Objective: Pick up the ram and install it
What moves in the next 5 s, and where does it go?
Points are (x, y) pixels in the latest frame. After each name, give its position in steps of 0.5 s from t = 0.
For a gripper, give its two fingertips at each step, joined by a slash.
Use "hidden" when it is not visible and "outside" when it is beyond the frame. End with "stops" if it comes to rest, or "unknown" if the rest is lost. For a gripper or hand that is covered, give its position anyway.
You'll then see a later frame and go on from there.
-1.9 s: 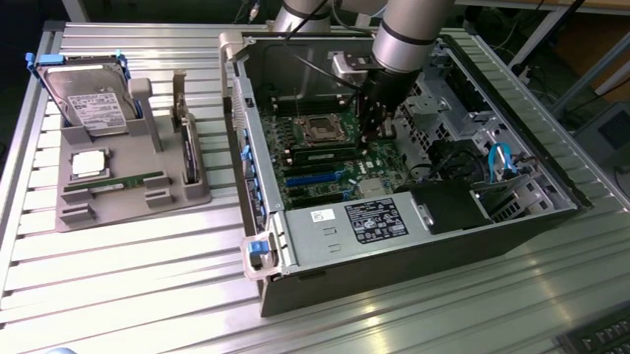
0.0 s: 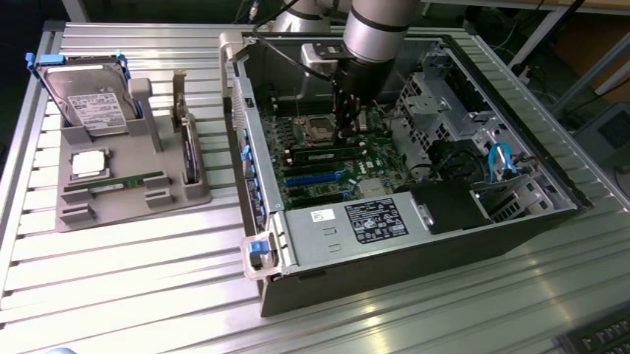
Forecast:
black robot gripper: (337, 144)/(336, 140) (322, 144)/(321, 140) (316, 144)/(315, 140) (310, 145)/(309, 141) (305, 146)/(304, 142) (304, 148)/(303, 144) stops

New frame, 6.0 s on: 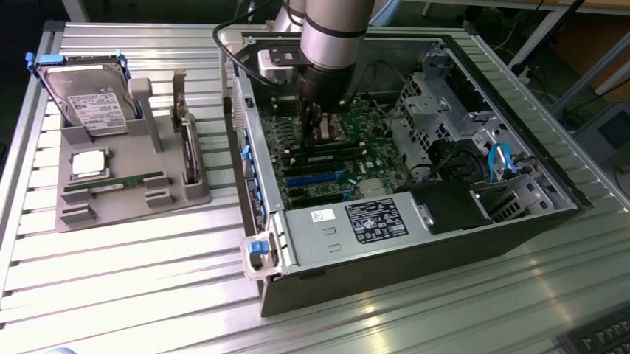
black robot gripper: (304, 151)/(303, 148) (311, 147)/(310, 143) (318, 143)/(317, 139) (326, 138)/(325, 134) (335, 131)/(334, 127) (344, 124)/(343, 120) (345, 123)/(345, 119) (345, 123)/(344, 119) (344, 123)/(343, 119) stops

